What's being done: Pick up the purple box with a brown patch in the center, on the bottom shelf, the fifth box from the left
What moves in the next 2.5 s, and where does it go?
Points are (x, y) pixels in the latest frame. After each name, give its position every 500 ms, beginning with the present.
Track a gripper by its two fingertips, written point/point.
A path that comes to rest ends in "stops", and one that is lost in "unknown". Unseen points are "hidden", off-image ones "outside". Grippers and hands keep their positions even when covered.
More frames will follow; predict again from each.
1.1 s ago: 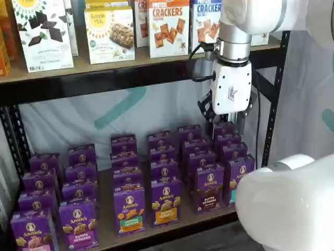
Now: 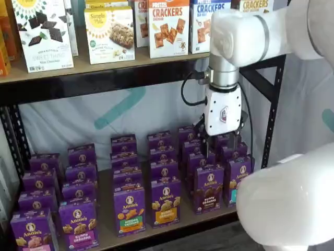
robot gripper: (207, 158)/(235, 152) (203, 168)/(230, 162) (202, 175)/(228, 169) (202, 179)/(226, 174) (201, 179)/(224, 174) (199, 178)/(222, 174)

